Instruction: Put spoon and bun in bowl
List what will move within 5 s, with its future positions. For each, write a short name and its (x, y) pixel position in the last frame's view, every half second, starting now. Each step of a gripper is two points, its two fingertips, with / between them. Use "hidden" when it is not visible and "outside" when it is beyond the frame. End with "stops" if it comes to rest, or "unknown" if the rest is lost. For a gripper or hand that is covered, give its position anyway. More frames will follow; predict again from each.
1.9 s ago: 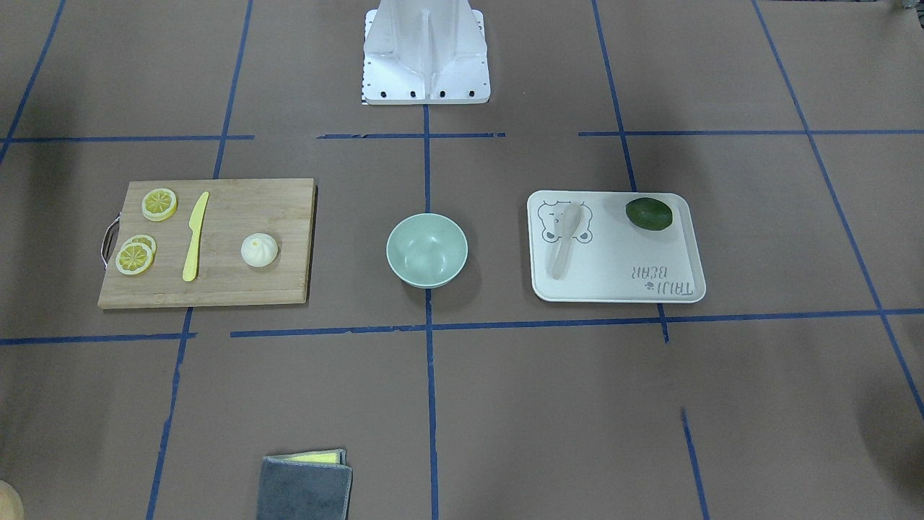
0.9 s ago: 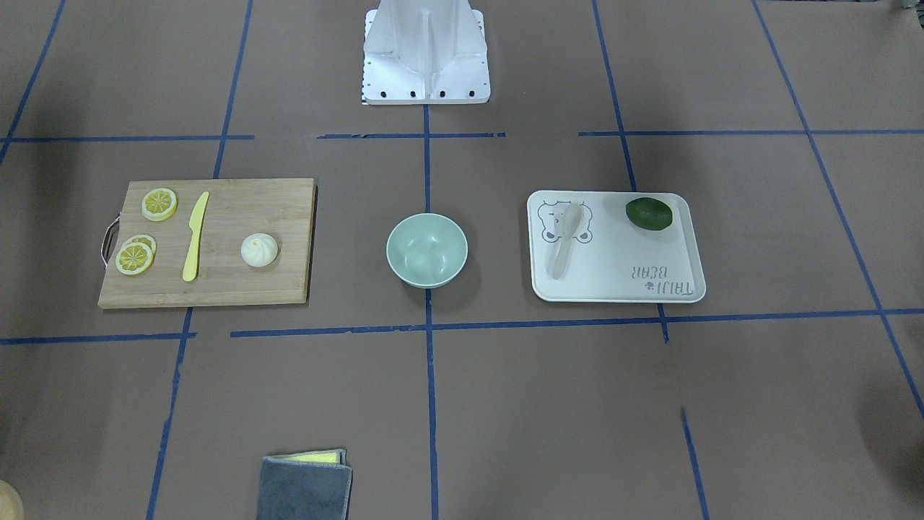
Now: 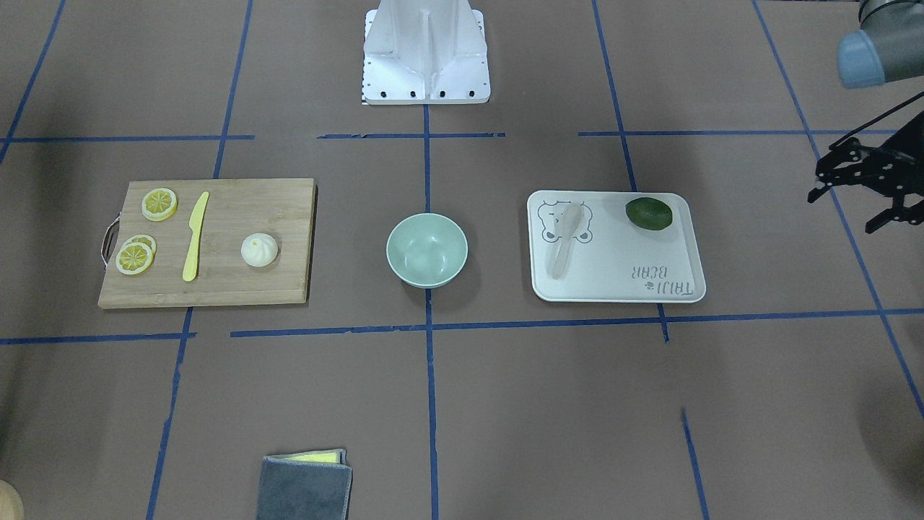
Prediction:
white spoon: (564, 238) (564, 238) (564, 238) (565, 239) (565, 242) (566, 245) (534, 241) (472, 242) (427, 249) (419, 256) (411, 263)
robot's left gripper: (867, 227)/(813, 199) (704, 258)/(657, 229) (614, 268)/(570, 245) (596, 267)/(555, 246) (583, 262)/(546, 243) (568, 255)/(559, 250) (542, 245)/(539, 243) (466, 244)/(463, 242) (417, 253)/(414, 251) (433, 259)/(408, 246) (515, 272)/(478, 255)
robot's right gripper: outside outside outside outside outside outside outside outside outside outside (88, 222)/(30, 230)

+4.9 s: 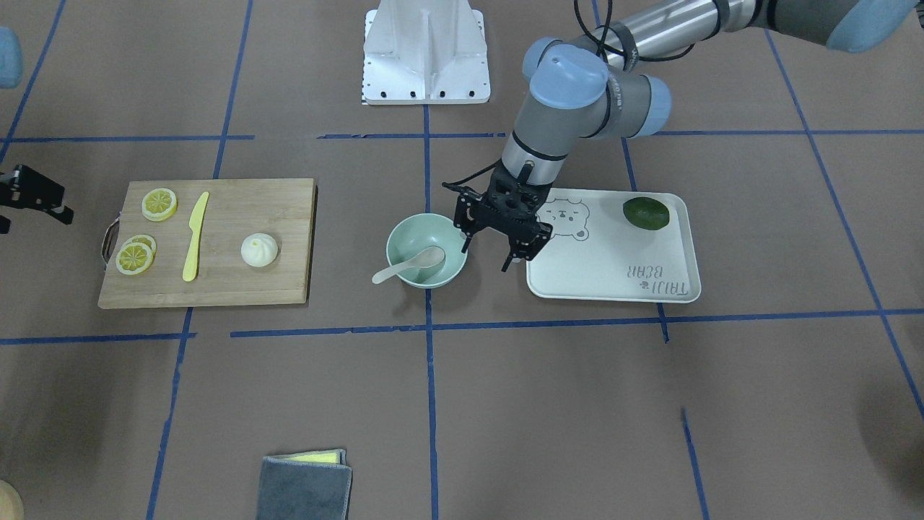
white bun: (258, 250) (258, 250) (258, 250) (258, 250) (258, 250) (267, 247) (338, 250) (398, 252) (428, 253) (432, 258) (437, 263)
robot's left gripper: (502, 270)/(466, 252) (634, 288)/(592, 269) (695, 282)/(650, 262) (697, 281)/(650, 261) (697, 281)/(650, 260) (697, 281)/(650, 260) (711, 271)/(663, 250) (725, 265)/(674, 244) (726, 266)/(675, 244) (728, 267)/(675, 246) (755, 270)/(701, 249)
robot's right gripper: (71, 220)/(13, 228) (222, 228)/(170, 231) (279, 241)/(230, 239) (278, 256)/(232, 253) (277, 255)/(239, 253) (265, 249)/(259, 248) (320, 246)/(314, 245) (406, 254)/(401, 254) (428, 255)/(423, 254) (434, 255)/(392, 250) (308, 251)/(260, 245)

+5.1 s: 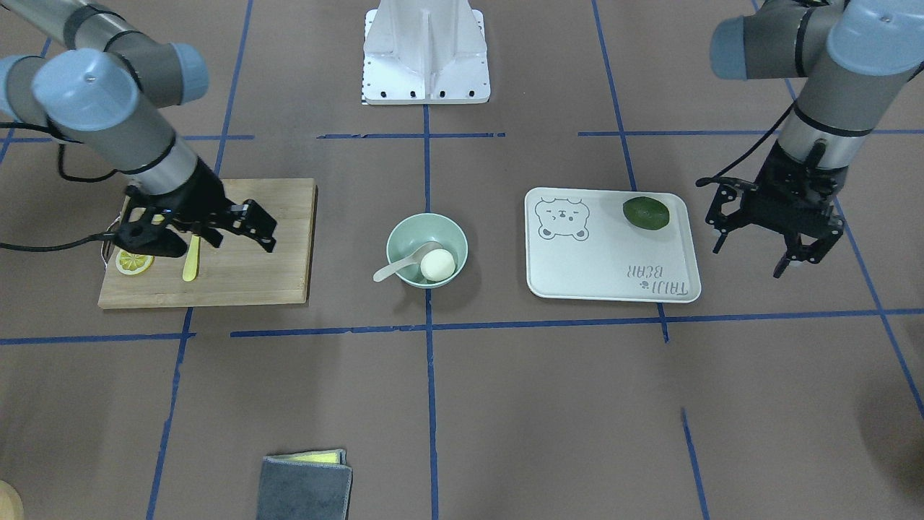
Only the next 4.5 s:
robot's left gripper: (772, 272)/(717, 251) (900, 278)/(841, 250) outside outside outside outside outside stops
robot's right gripper: (273, 250)/(224, 246) (69, 248)/(10, 253) outside outside outside outside outside outside stops

